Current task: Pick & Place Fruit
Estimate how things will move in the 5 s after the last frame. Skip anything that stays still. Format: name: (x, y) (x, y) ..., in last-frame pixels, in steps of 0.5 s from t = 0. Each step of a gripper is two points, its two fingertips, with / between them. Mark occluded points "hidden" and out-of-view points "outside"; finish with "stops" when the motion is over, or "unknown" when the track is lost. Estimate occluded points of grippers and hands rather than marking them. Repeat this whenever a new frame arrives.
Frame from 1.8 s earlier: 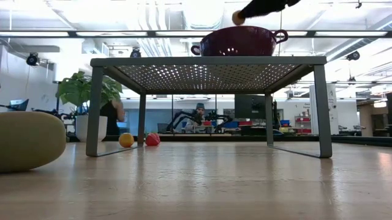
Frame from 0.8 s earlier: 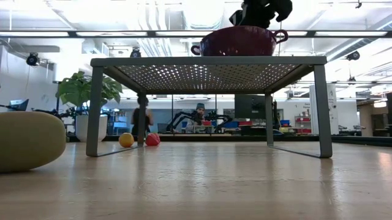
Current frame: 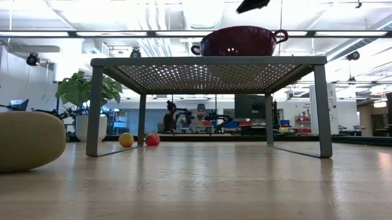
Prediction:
robot's left gripper: outside (161, 5)/outside (115, 35)/(126, 32) (87, 68)/(94, 72) (90, 111)/(94, 112) (99, 122)/(102, 123) (108, 121)/(112, 123) (114, 129)/(117, 134) (123, 132)/(127, 137) (126, 139)/(131, 144) (127, 140)/(132, 145)
robot's right gripper: (241, 10)/(236, 14) (266, 2)/(265, 4) (276, 8)/(276, 8) (277, 19)/(277, 19) (277, 19)/(277, 19) (273, 16)/(273, 16) stops

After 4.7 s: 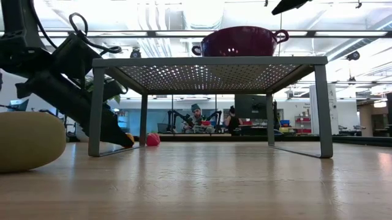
orange peach: (127, 140) (126, 140) (125, 140) (119, 136) (97, 119) (91, 83) (102, 46) hidden hidden hidden hidden
robot's left gripper: (127, 139)/(133, 145) (127, 141)/(131, 145) (127, 141)/(130, 144) (122, 141)/(125, 144) (97, 130)/(101, 131) (90, 87)/(95, 84) (120, 23)/(121, 12) outside outside outside outside
robot's right gripper: (272, 14)/(272, 14) (273, 19)/(273, 19) (273, 23)/(273, 23) (273, 23)/(273, 23) (273, 23)/(273, 23) (276, 33)/(276, 33) (260, 5)/(260, 5) outside outside outside outside

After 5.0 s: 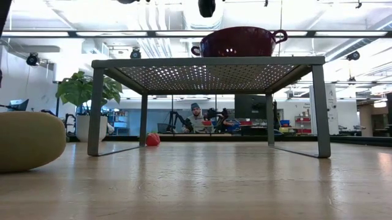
robot's right gripper: outside outside outside outside outside outside (236, 19)/(234, 23) (233, 40)/(230, 43) (233, 43)/(229, 47) (236, 25)/(231, 32) outside

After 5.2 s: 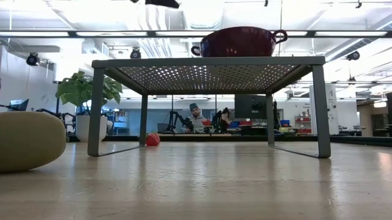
small red fruit: (154, 139) (154, 139) (154, 139) (154, 139) (154, 139) (154, 139) (154, 139) (154, 139) (153, 139) (152, 138) (151, 127)
robot's left gripper: (175, 5)/outside (149, 51)/(165, 45) (151, 91)/(168, 88) (146, 115)/(163, 114) (145, 124)/(163, 124) (145, 131)/(162, 131) (146, 139)/(162, 139) (144, 141)/(160, 142) (146, 142)/(159, 143) (148, 142)/(158, 142) (145, 135)/(154, 136)

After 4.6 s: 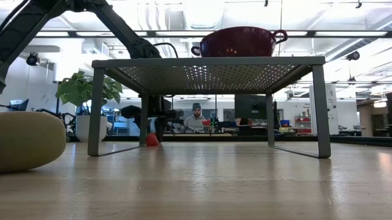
small red fruit: (152, 138) (151, 126) hidden (148, 14) hidden hidden hidden hidden hidden hidden hidden
robot's left gripper: (148, 141)/(158, 142) (146, 131)/(155, 132) (152, 91)/(161, 89) (148, 43)/(155, 38) outside outside outside outside outside outside outside

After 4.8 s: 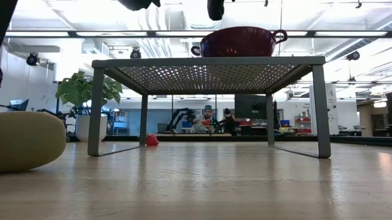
robot's left gripper: outside outside outside outside outside outside outside outside (168, 6)/outside (148, 68)/(163, 57) (146, 108)/(163, 100)
robot's right gripper: outside outside outside outside outside outside (248, 9)/(245, 13) (246, 4)/(245, 5) (252, 2)/(252, 2) (255, 7)/(255, 7) (258, 10)/(258, 10)

